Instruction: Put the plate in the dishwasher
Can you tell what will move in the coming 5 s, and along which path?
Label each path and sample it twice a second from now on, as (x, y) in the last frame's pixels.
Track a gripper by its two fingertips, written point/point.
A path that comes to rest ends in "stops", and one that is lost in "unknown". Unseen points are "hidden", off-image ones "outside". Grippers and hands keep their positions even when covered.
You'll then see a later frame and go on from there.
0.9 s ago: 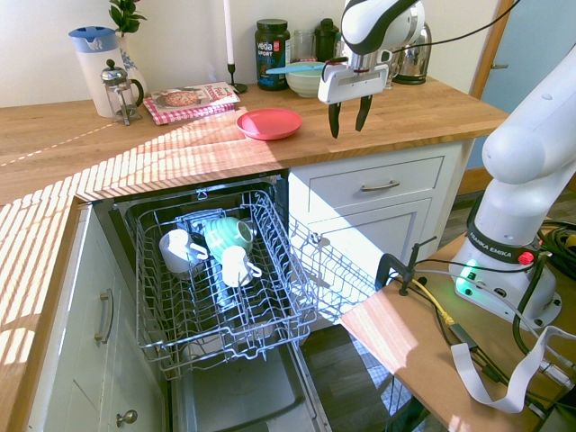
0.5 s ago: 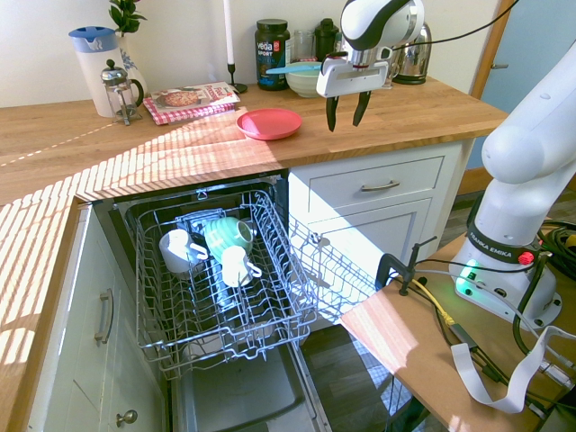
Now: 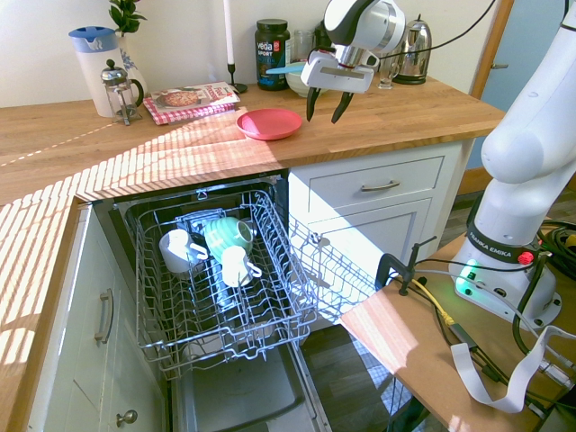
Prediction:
pink plate: (269, 124) (269, 124) (269, 124) (266, 124) (251, 130) (246, 138) (286, 91) (196, 94) (176, 232) (194, 237) (202, 265)
gripper: (334, 120)/(310, 118) (313, 118)/(290, 113) (306, 124)/(283, 118) (304, 124)/(285, 119) (287, 132)/(279, 130) (278, 133)/(278, 133) (315, 76)/(315, 76) (222, 35)/(222, 35) (175, 182)/(175, 182) (175, 189)/(175, 189) (172, 231)/(172, 231)

